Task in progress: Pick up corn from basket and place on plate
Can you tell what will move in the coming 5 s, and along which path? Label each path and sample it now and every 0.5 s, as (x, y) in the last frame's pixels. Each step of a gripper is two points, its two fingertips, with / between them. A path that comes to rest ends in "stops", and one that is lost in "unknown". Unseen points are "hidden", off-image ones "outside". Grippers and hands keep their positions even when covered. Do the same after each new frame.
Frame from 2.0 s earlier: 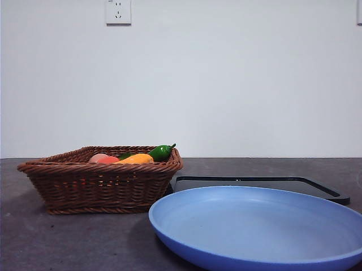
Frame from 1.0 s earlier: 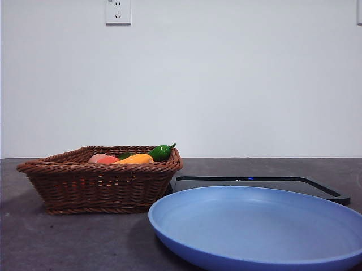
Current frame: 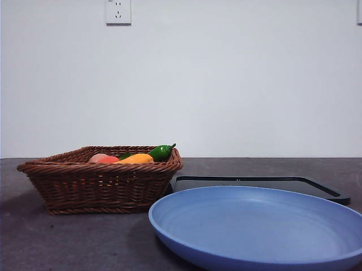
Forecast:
blue plate: (260, 229) (260, 229) (260, 229) (260, 229) (259, 229) (284, 148) (281, 85) (282, 85) (282, 85) (271, 140) (247, 141)
orange-yellow corn cob: (130, 166) (130, 166) (130, 166) (130, 166) (130, 166) (130, 166) (130, 166) (130, 166) (132, 167) (144, 110) (217, 112)
left gripper: outside (10, 18)/(14, 14) (13, 16)/(16, 11) (13, 16)/(16, 11) (16, 21)/(20, 16) (55, 93)/(90, 64) (104, 147)/(138, 141) (115, 169)/(148, 167) (115, 174)/(141, 171) (131, 109)/(163, 110) (203, 114)/(239, 110)
right gripper: outside outside (327, 138)/(357, 156) (306, 205)/(335, 216) (318, 216)/(327, 217) (355, 123)/(361, 127) (347, 72)/(354, 76) (348, 73)/(355, 76) (347, 73)/(354, 76) (331, 127)/(337, 130) (306, 140)/(313, 142)

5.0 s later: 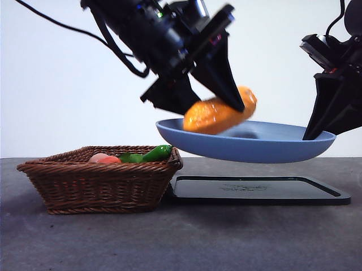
blue plate: (246, 141) (246, 143) (256, 142) (250, 169) (251, 178) stops
orange-yellow corn cob: (220, 112) (228, 126) (263, 134) (253, 162) (253, 174) stops
left gripper: (206, 115)/(242, 110) (208, 126)/(249, 120) (217, 73)/(251, 47) outside outside outside (169, 29)/(172, 25) (168, 75)/(173, 68) (161, 69)/(166, 63) (140, 59)/(145, 54) outside
right gripper: (305, 140)/(312, 143) (305, 140)/(312, 143) (315, 132)/(320, 136) (298, 165)/(303, 169) (296, 174)/(307, 180) (302, 88)/(320, 100) (309, 28)/(326, 41) (316, 91)/(322, 97) (310, 78)/(315, 85) stops

